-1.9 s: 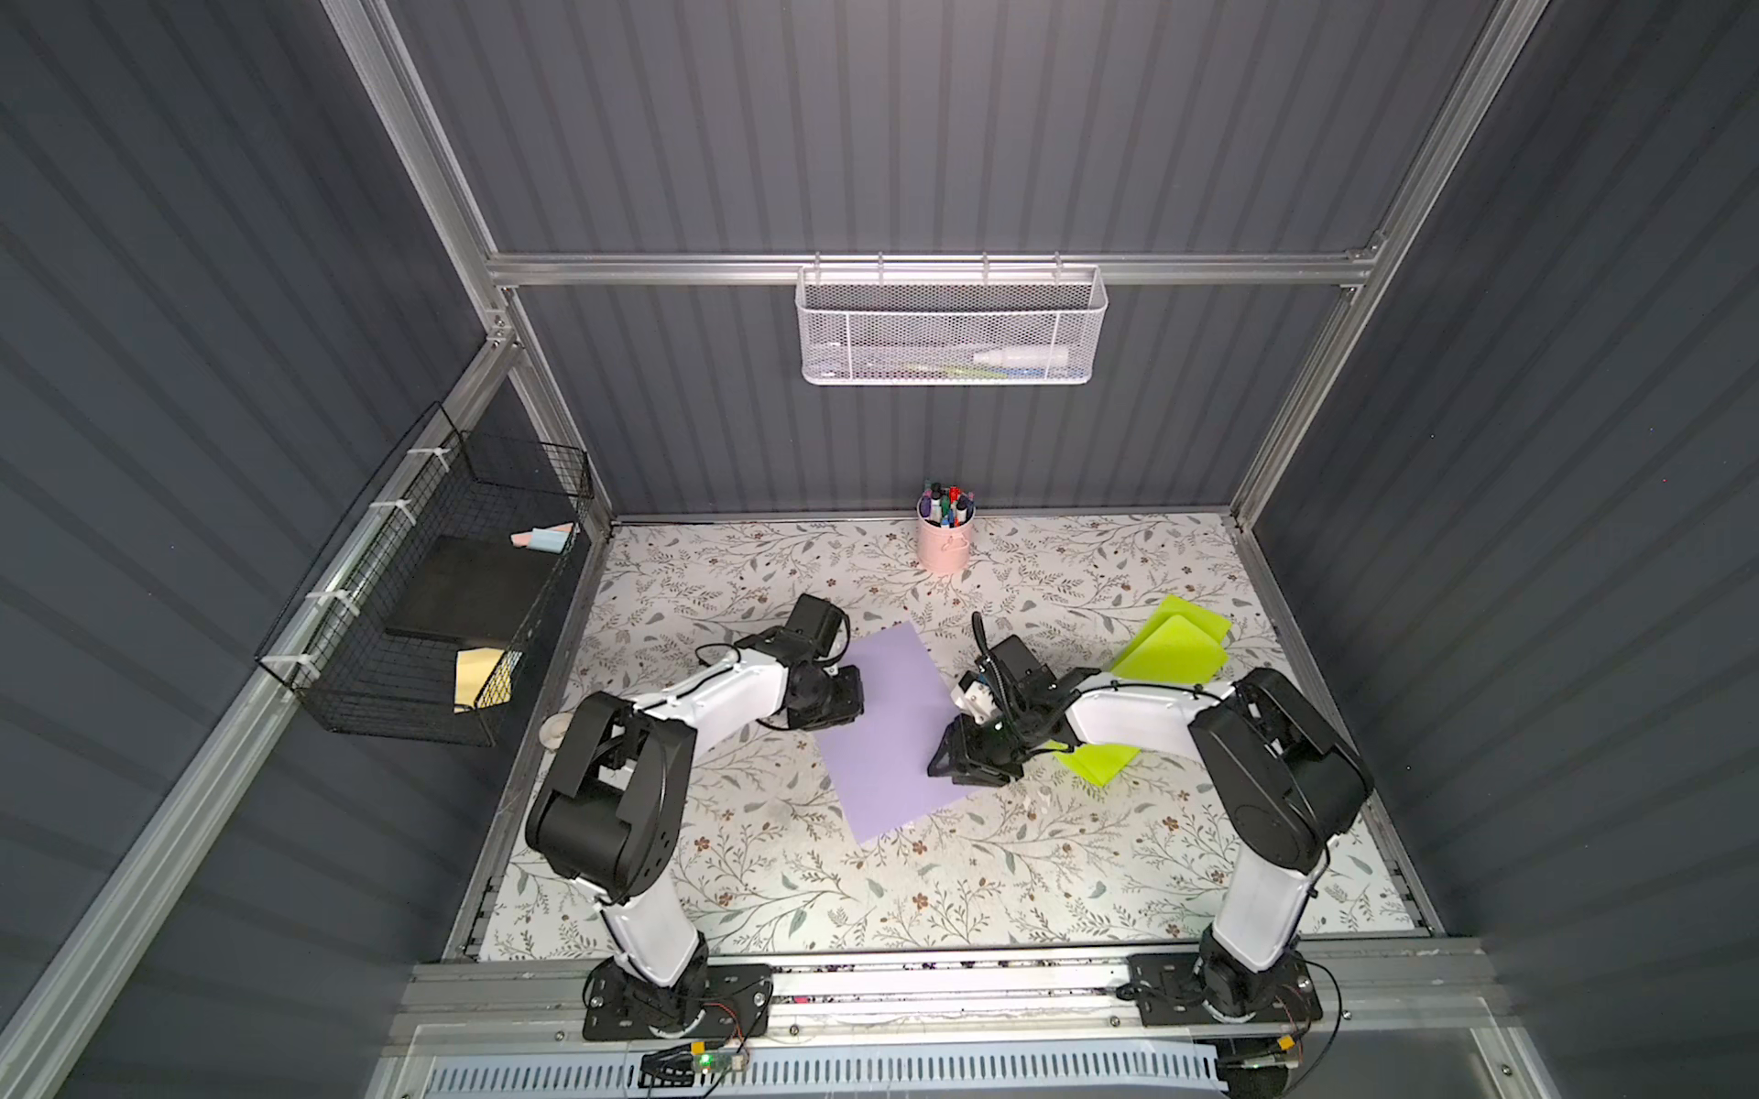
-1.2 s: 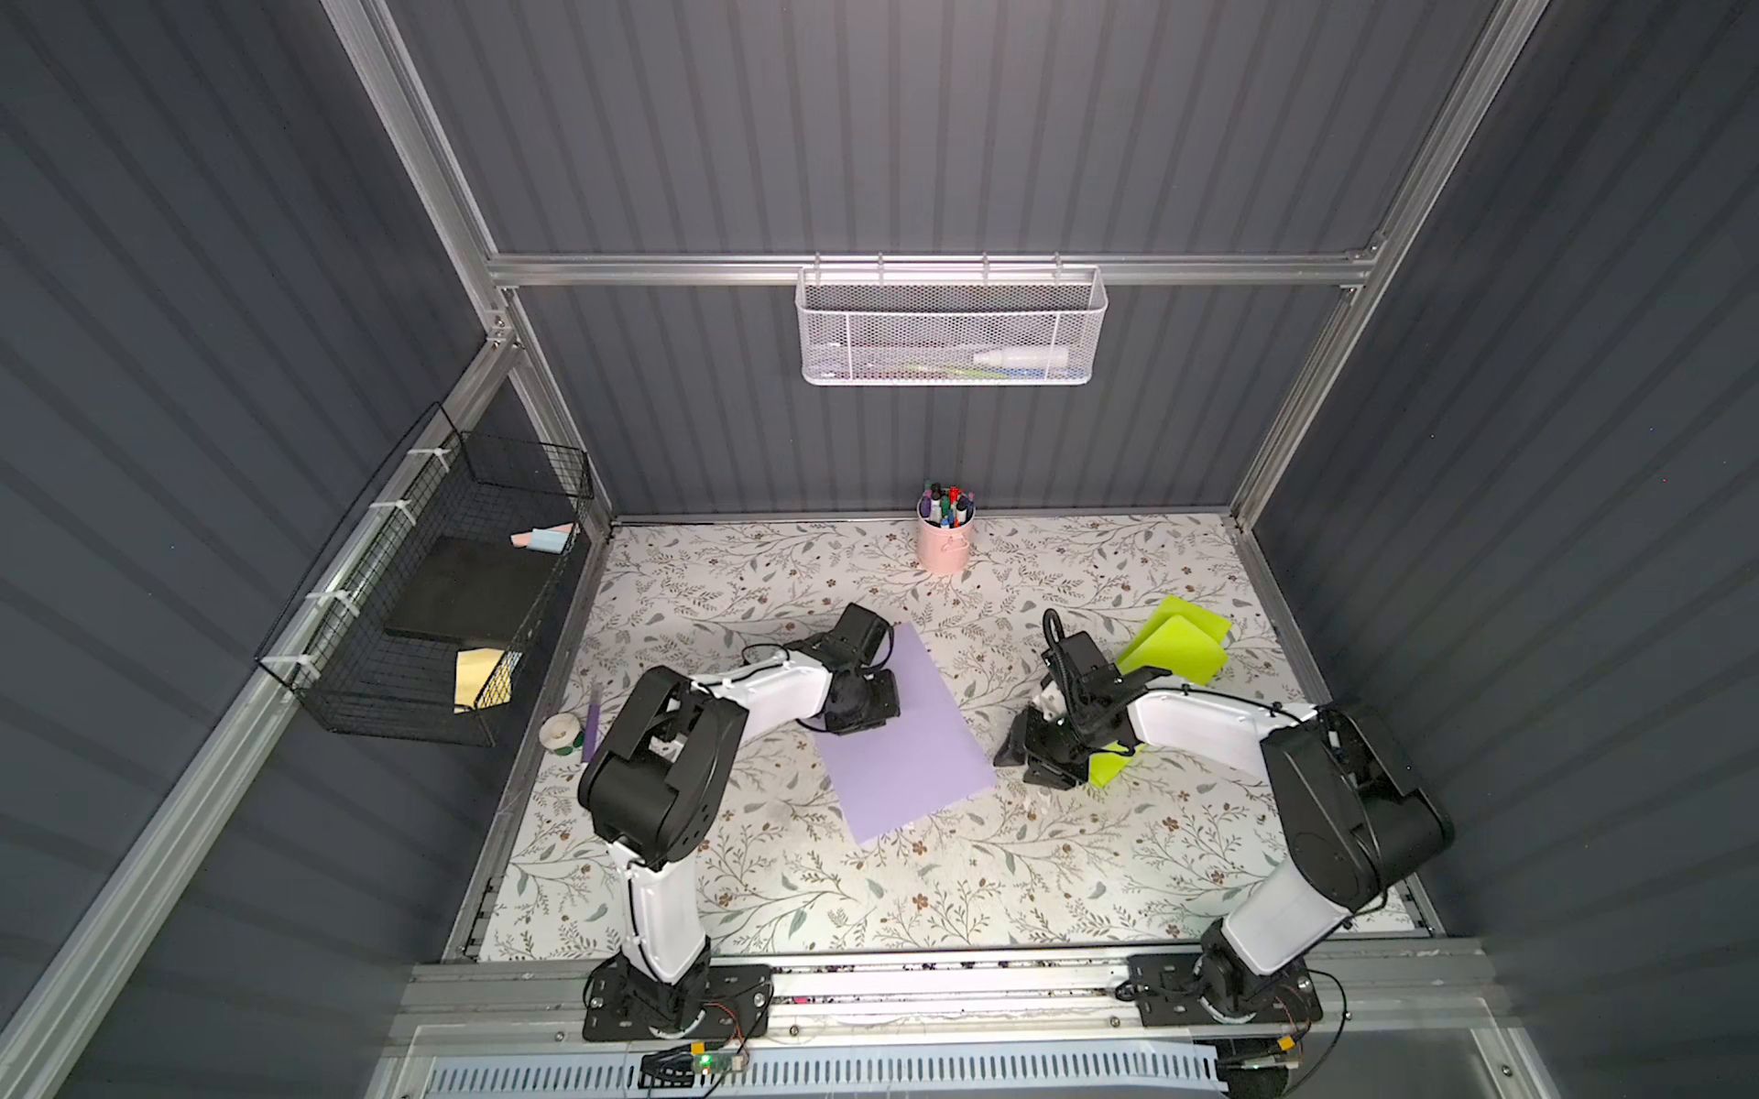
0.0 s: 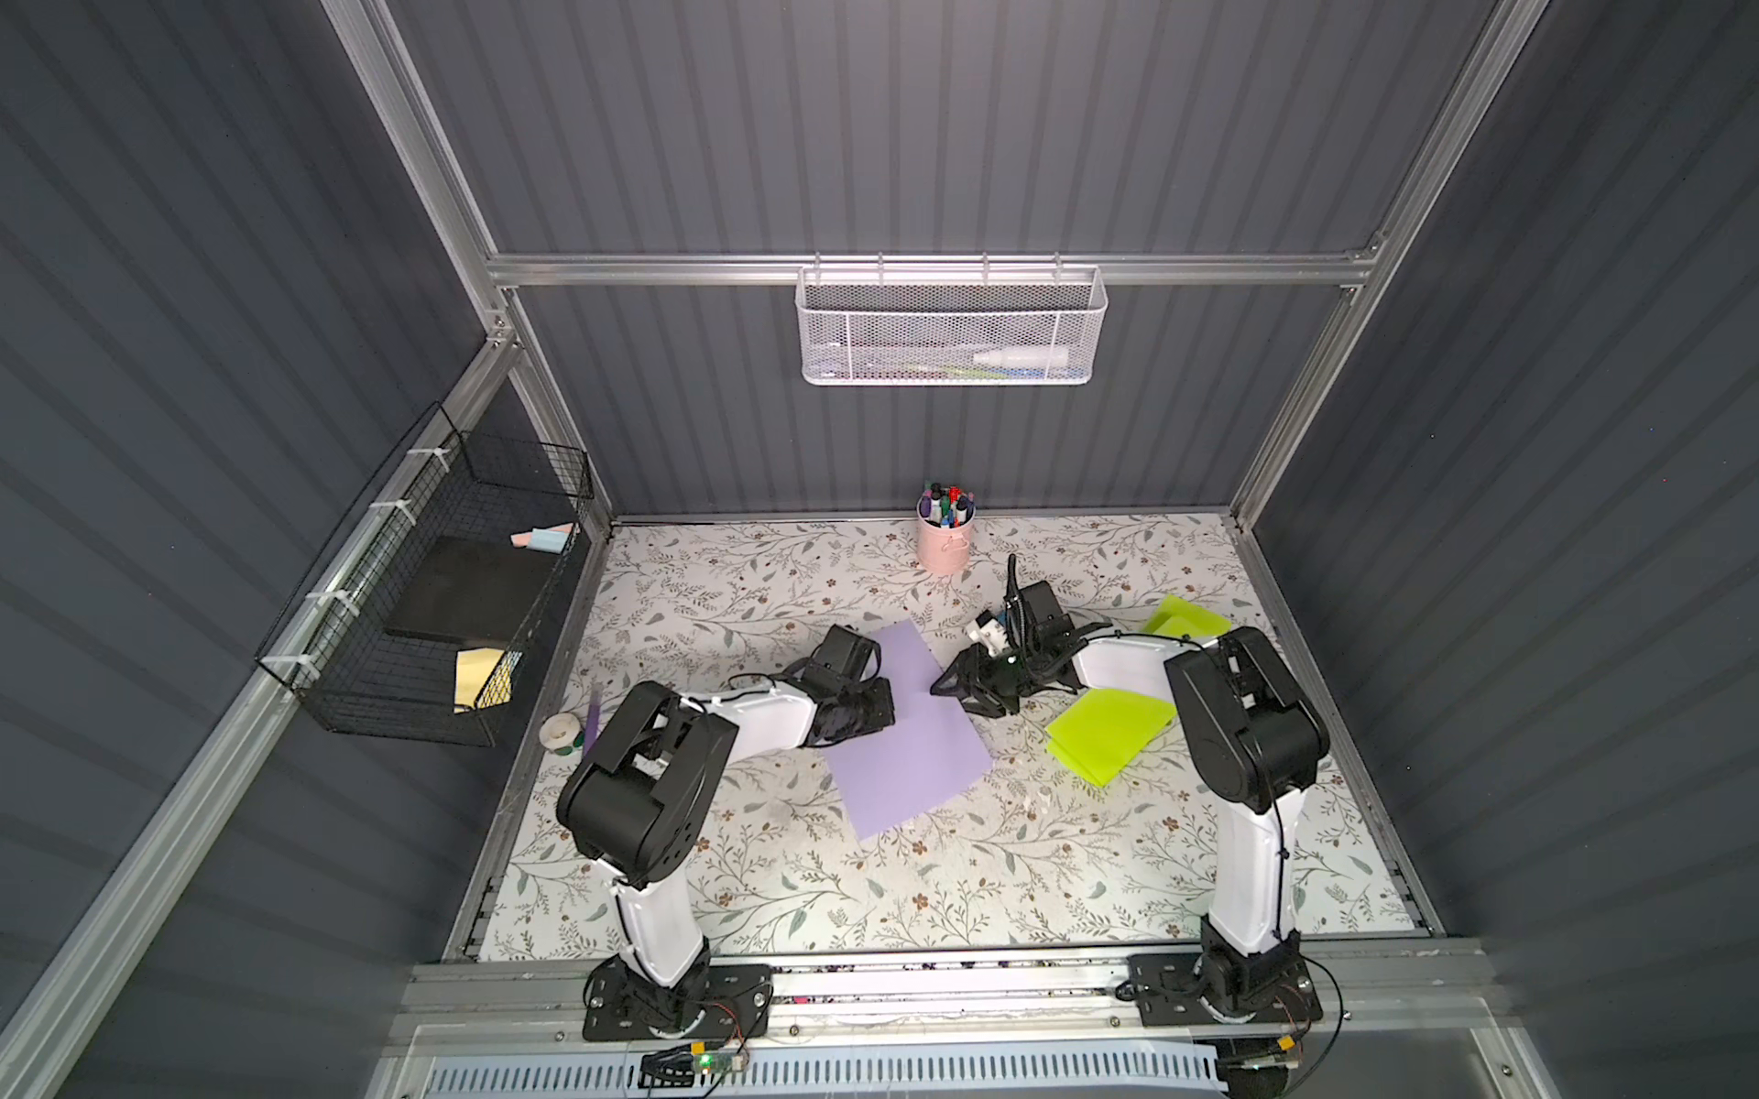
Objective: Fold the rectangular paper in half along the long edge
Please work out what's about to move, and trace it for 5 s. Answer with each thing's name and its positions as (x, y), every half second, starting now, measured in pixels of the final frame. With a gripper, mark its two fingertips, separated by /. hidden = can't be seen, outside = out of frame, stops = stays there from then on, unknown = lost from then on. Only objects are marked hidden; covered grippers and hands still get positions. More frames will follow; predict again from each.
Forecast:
purple paper sheet: (901, 731) (901, 731) (901, 731) (923, 748) (942, 734) (941, 731) (933, 727) stops
right gripper: (929, 690)/(965, 709) (929, 697)/(965, 709) (936, 705)/(957, 711) (971, 732)/(980, 740) (994, 730)/(1000, 738) (993, 726)/(998, 734) (968, 715)/(973, 723) (940, 703)/(946, 711) (919, 703)/(925, 712) (903, 707)/(909, 715) (901, 710)/(907, 718)

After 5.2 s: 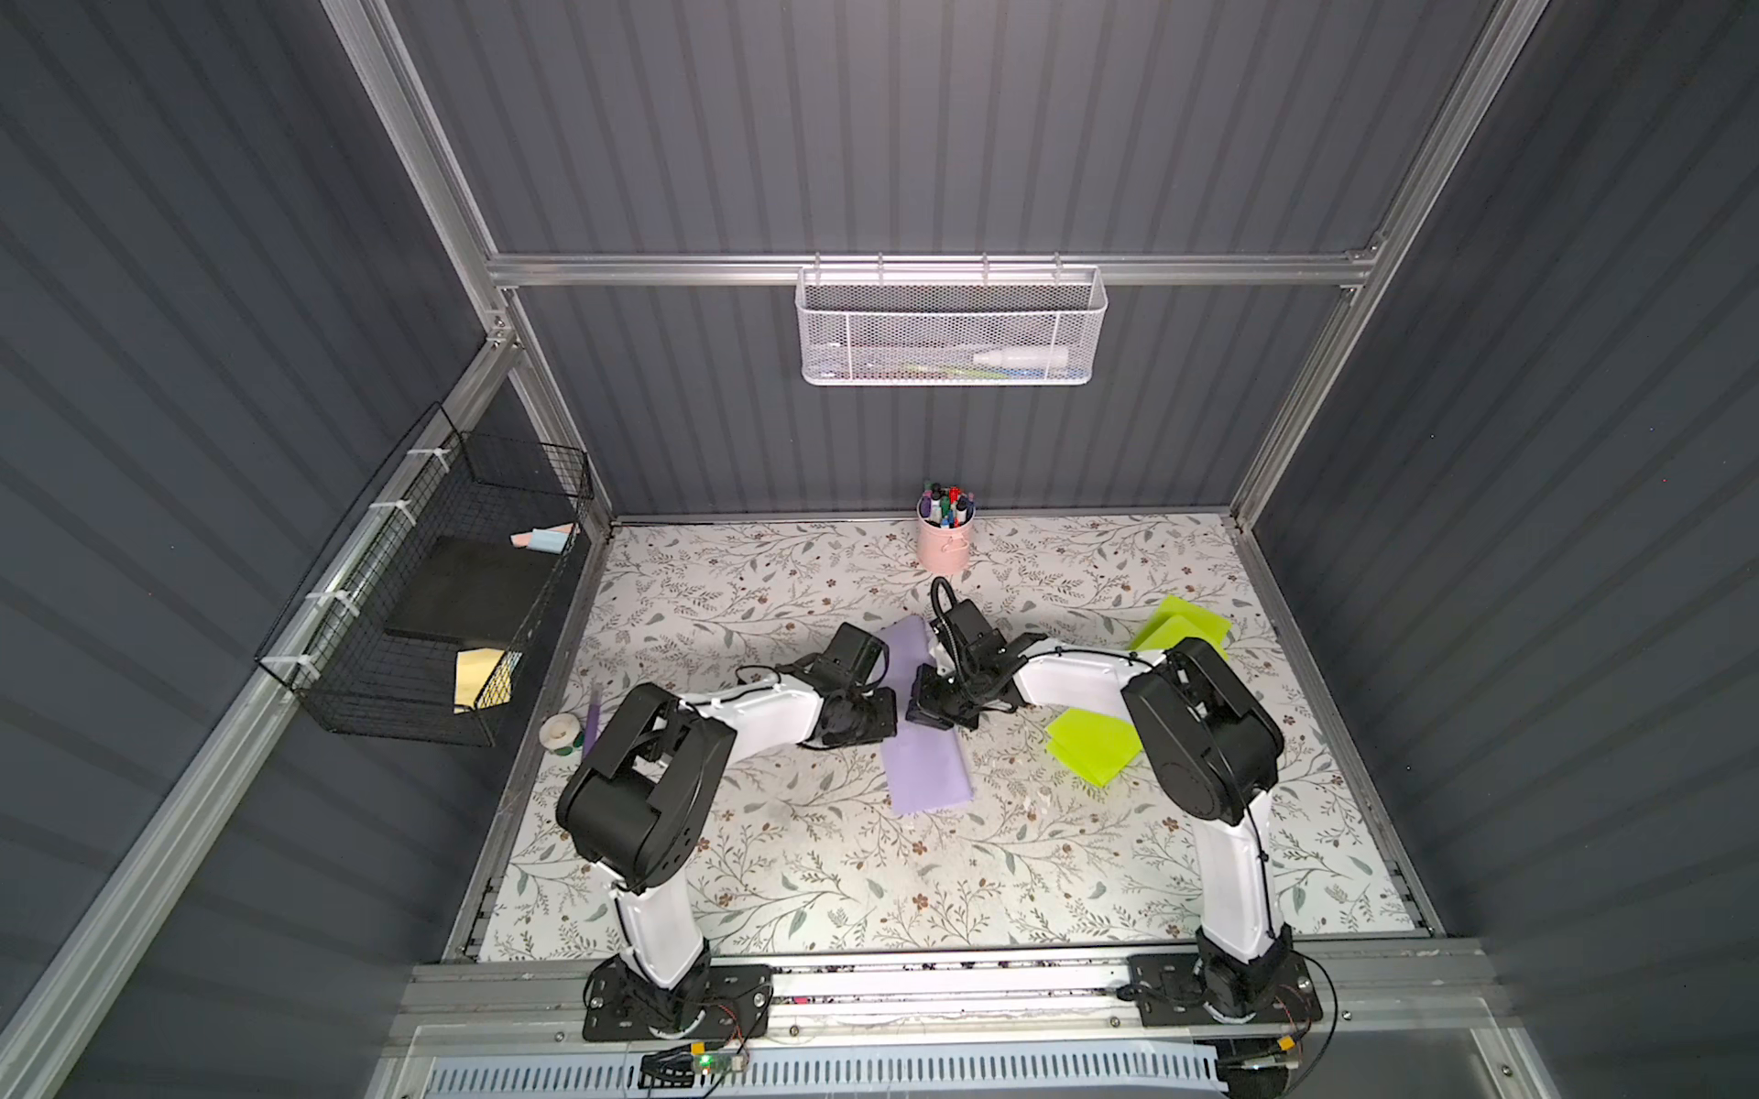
right gripper: (907, 712)/(913, 720) (908, 714)/(913, 721) (912, 713)/(919, 722) (922, 706)/(933, 719) (931, 700)/(946, 715) (929, 696)/(947, 713) (924, 695)/(943, 714) (921, 702)/(940, 717) stops

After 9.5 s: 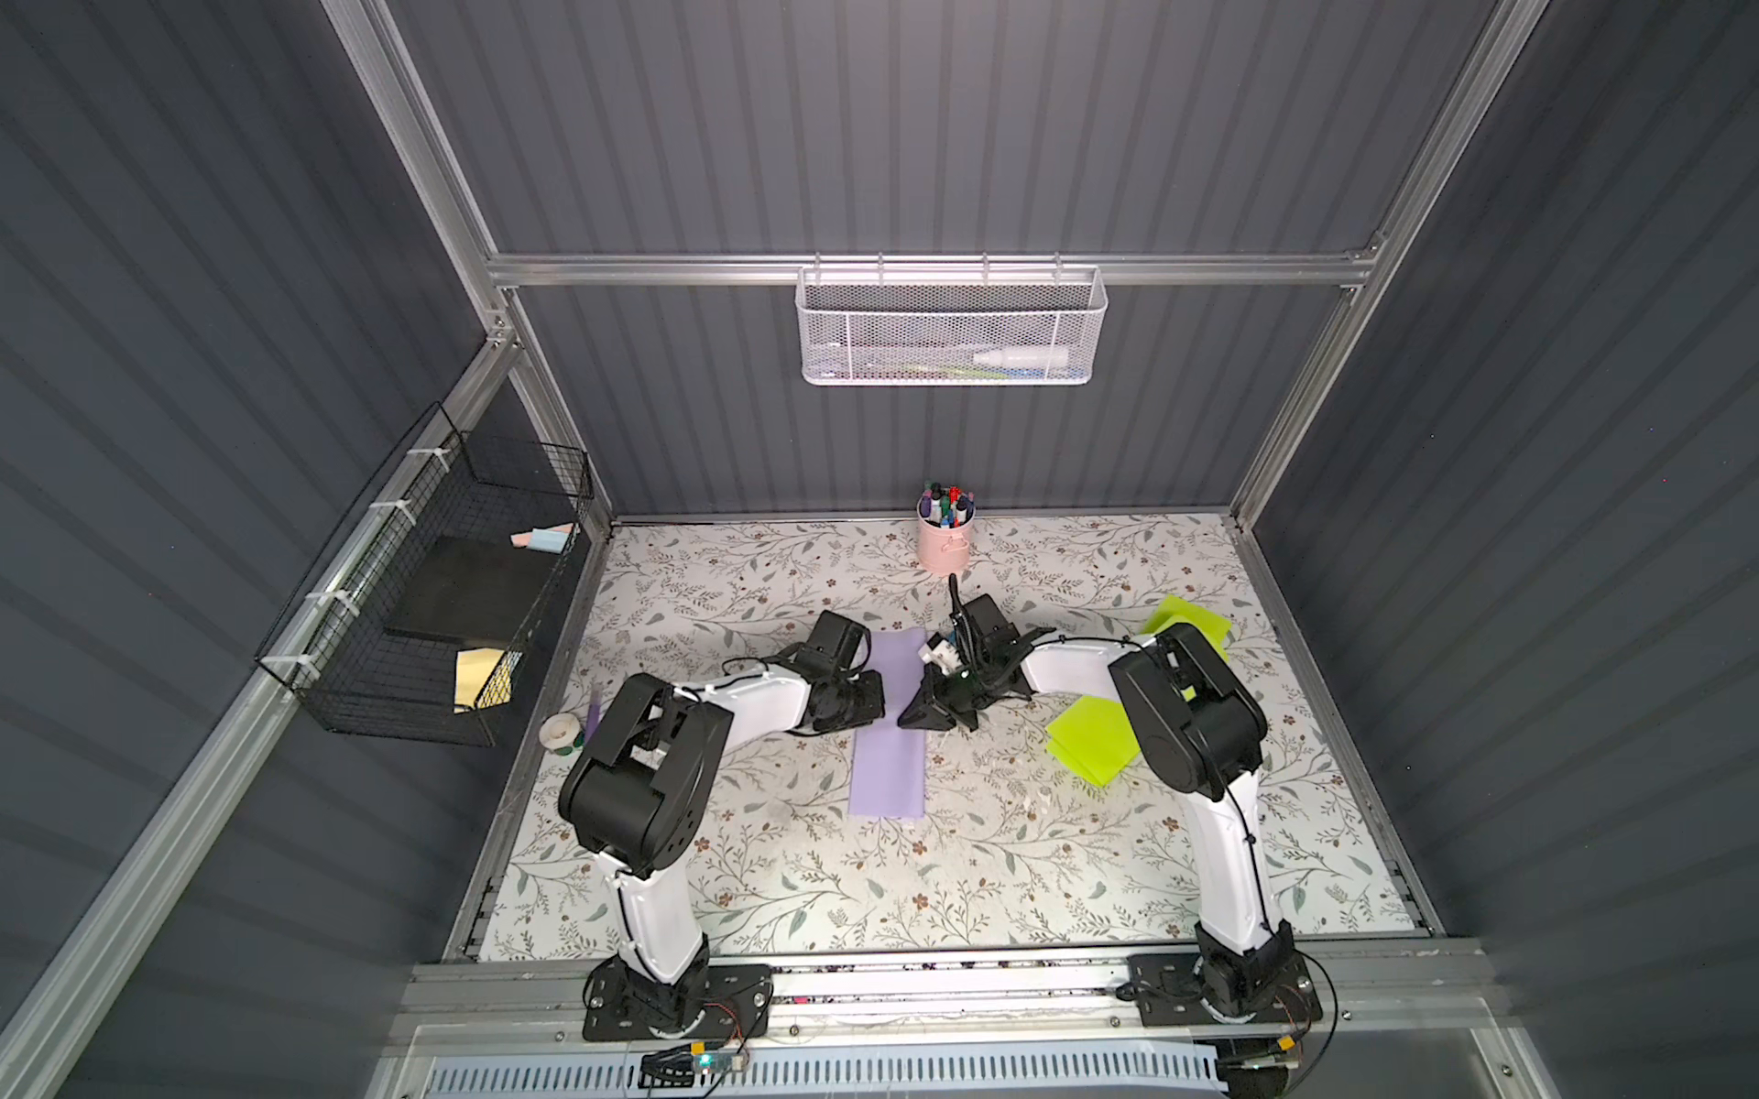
right gripper: (896, 720)/(907, 725) (897, 692)/(907, 699) (903, 672)/(911, 680) (922, 678)/(931, 686) (935, 676)/(943, 684) (937, 661)/(945, 669) (939, 646)/(947, 654) (931, 663)/(939, 670) (920, 702)/(928, 707) (923, 694)/(932, 699) (923, 670)/(932, 675)

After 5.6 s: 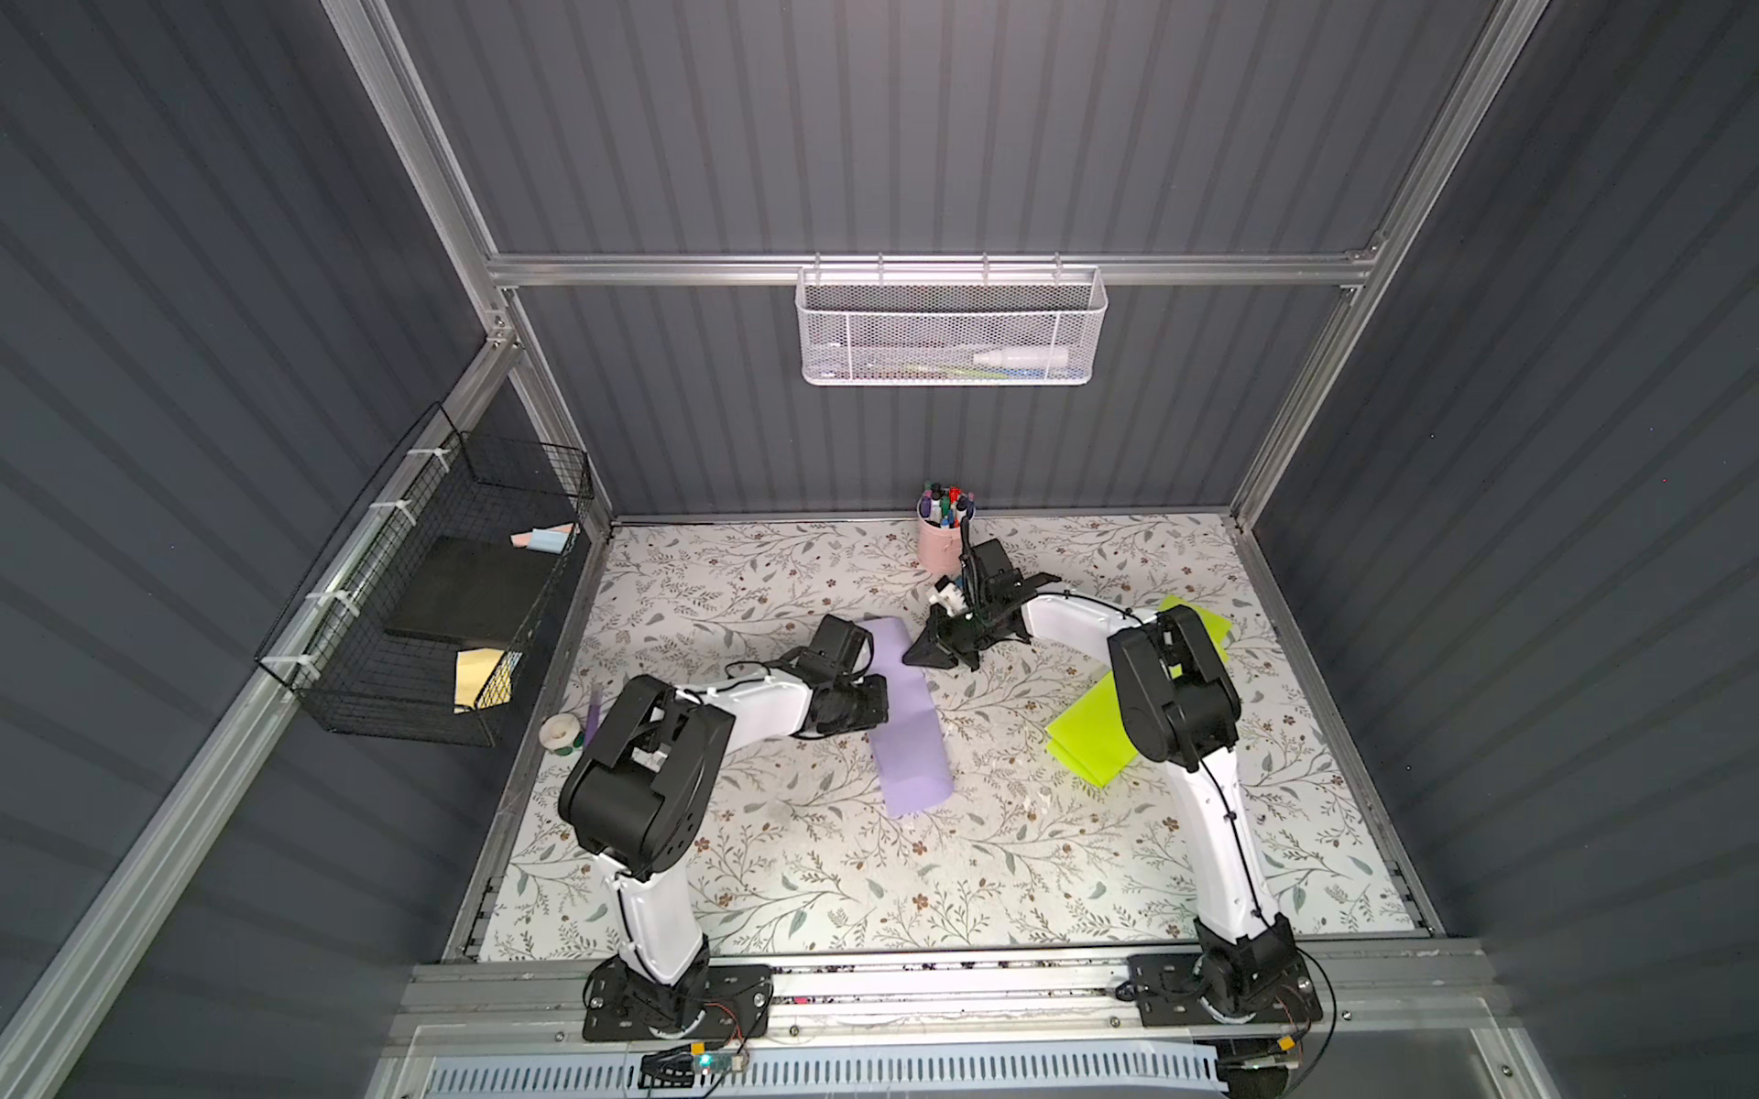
right gripper: (901, 657)/(910, 665) (914, 651)/(923, 659) (935, 680)/(943, 687) (921, 747)/(929, 754) (964, 777)/(972, 782) (916, 781)/(924, 787) (976, 813)/(984, 822) (913, 789)/(923, 797) stops

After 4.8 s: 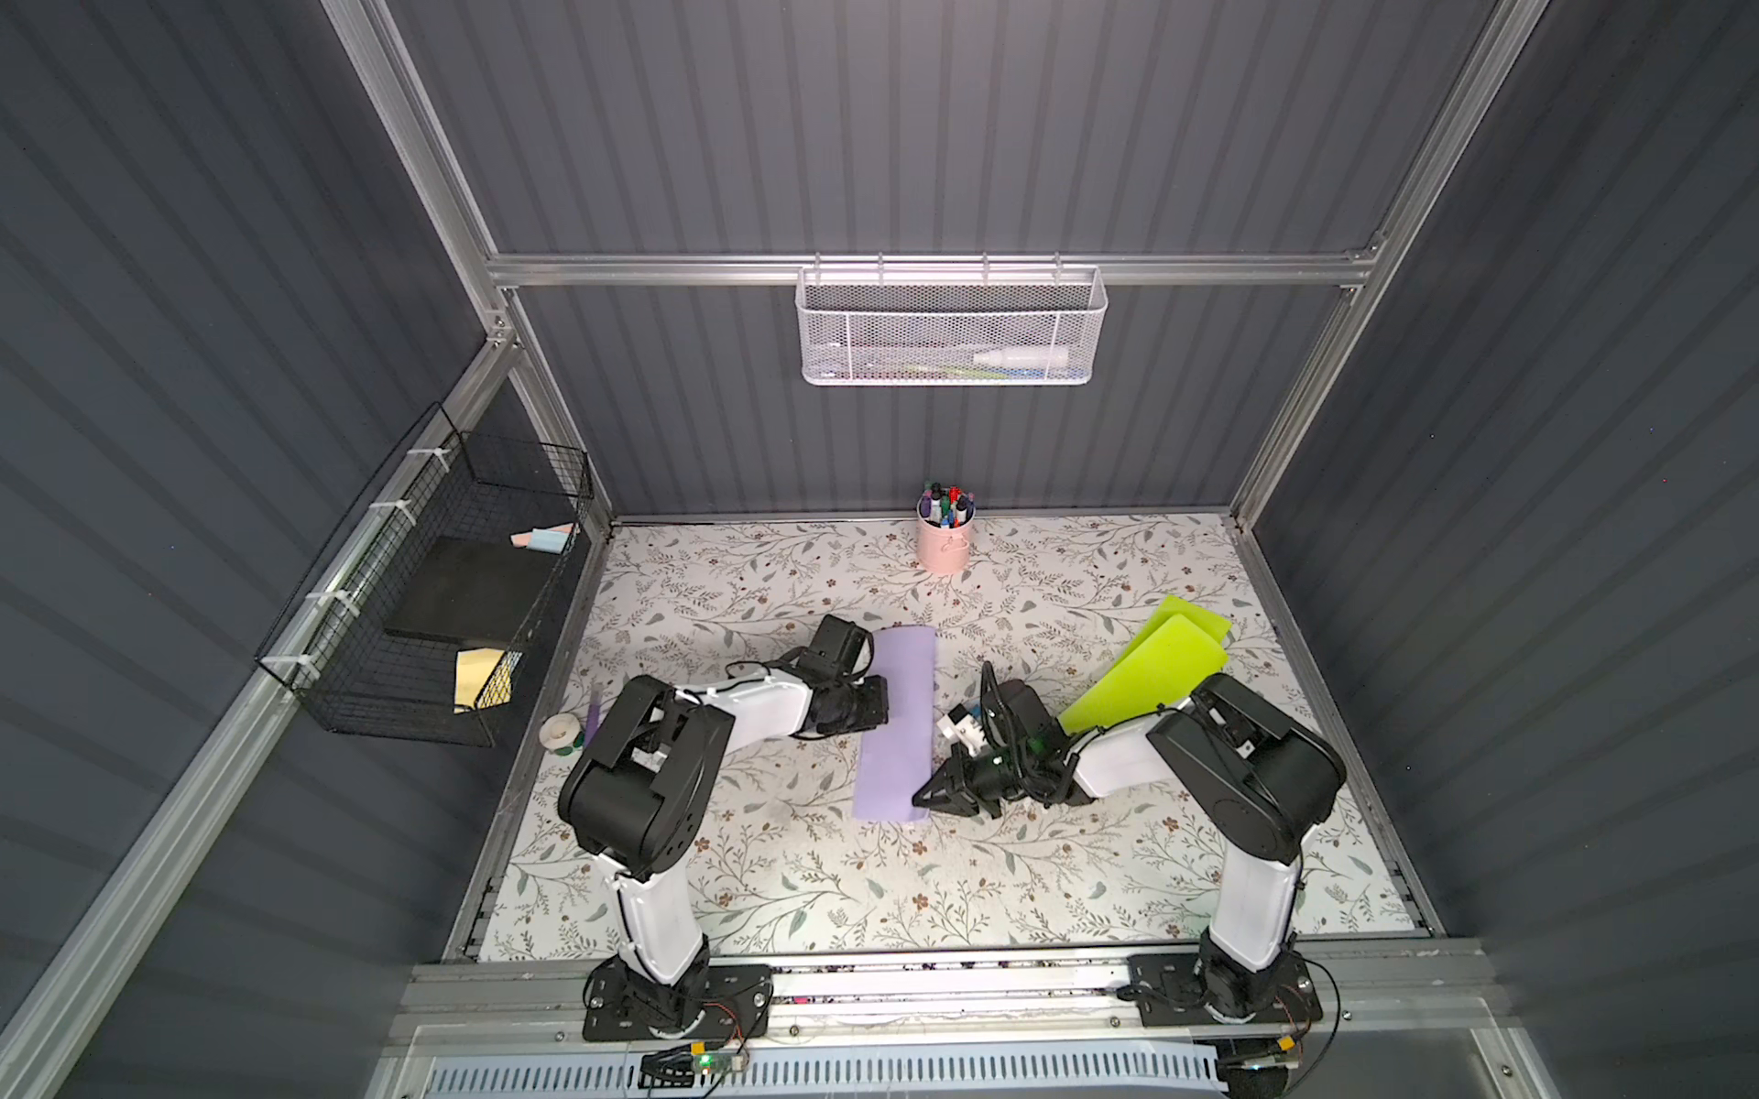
left gripper: (885, 720)/(885, 709) (885, 720)/(885, 709) (885, 720)/(885, 709) (885, 720)/(885, 709) (885, 720)/(885, 709) (885, 720)/(885, 709) (885, 720)/(885, 709) (885, 720)/(885, 709) (819, 684)/(804, 677) (753, 648)/(723, 646) (736, 652)/(700, 652)
right gripper: (913, 800)/(926, 808) (901, 786)/(929, 802) (899, 761)/(929, 778) (902, 746)/(935, 761) (906, 731)/(941, 745) (901, 695)/(937, 714) (902, 676)/(937, 698) (965, 618)/(1001, 643) (1065, 653)/(1100, 665) (1165, 687)/(1198, 687) (1165, 678)/(1200, 678)

